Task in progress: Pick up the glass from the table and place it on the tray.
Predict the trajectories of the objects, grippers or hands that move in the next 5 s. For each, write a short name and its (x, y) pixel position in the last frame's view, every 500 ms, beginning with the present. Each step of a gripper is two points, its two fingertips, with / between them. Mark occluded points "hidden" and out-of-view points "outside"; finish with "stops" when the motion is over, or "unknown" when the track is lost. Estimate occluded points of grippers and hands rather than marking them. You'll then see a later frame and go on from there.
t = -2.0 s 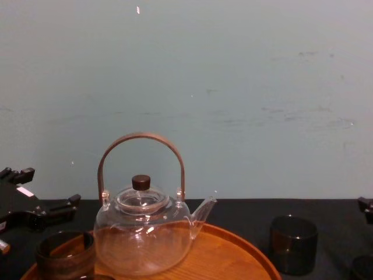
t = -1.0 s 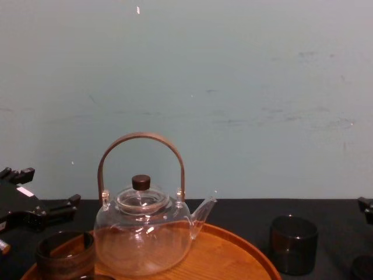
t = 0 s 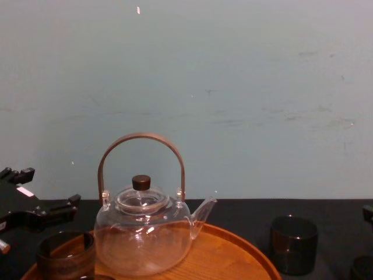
right gripper: (365, 212)/(372, 190) (362, 228)/(372, 205) (358, 251)/(372, 227) (356, 268)/(372, 243) outside outside outside outside outside outside outside

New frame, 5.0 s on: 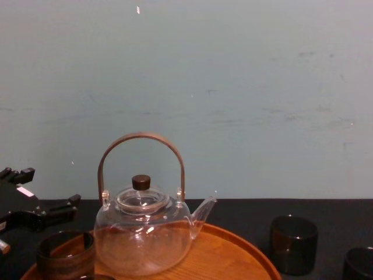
dark tinted glass: (360, 267) (356, 260) (336, 259) (293, 259) (248, 262) (219, 263) (198, 266) (184, 270) (183, 274) (183, 278) (183, 277)
right gripper: outside (352, 279)/(372, 264) (325, 279)/(345, 262) (282, 279)/(302, 262) (235, 279)/(256, 266) (207, 279)/(227, 269) (187, 279)/(207, 273) (174, 279)/(194, 279) outside outside outside

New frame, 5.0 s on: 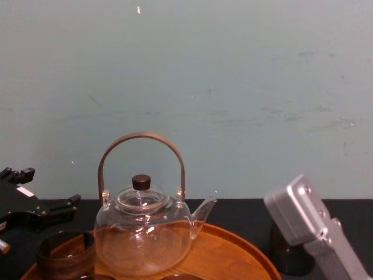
right gripper: outside (180, 279)/(216, 251) (213, 277)/(253, 242) (288, 264)/(328, 236) (333, 248)/(372, 225) (335, 244)/(372, 224) (332, 246)/(371, 226) (317, 244)/(355, 225) (302, 242)/(341, 222) (290, 241)/(329, 221) (282, 240)/(319, 220)

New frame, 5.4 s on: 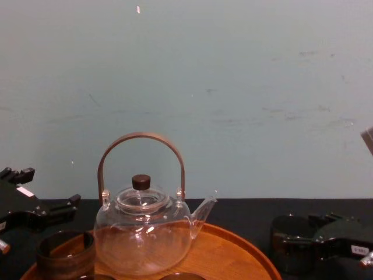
dark tinted glass: (293, 245) (293, 245) (293, 245) (293, 245) (293, 238) (292, 230) (282, 226) (259, 228) (241, 235) (231, 241) (229, 246)
right gripper: (276, 240)/(311, 220) (276, 241)/(309, 221) (276, 242)/(307, 223) (276, 243)/(305, 224) (275, 237)/(306, 218) (275, 230)/(306, 210) (265, 226)/(297, 206) (242, 229)/(274, 206) (224, 237)/(255, 212) (214, 245)/(245, 219) (212, 249)/(243, 223)

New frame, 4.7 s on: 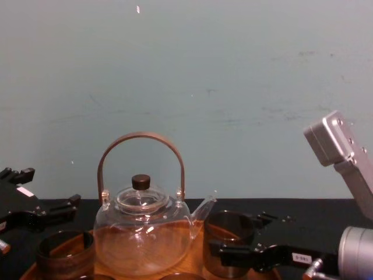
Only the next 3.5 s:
dark tinted glass: (228, 244) (230, 247) (226, 254) stops
right gripper: (212, 248)/(242, 221) (213, 250)/(243, 224) (212, 250)/(245, 222) (217, 233)/(251, 205) (259, 203)/(295, 177) (323, 213)/(360, 189) (338, 216)/(372, 192) (341, 217)/(372, 194)

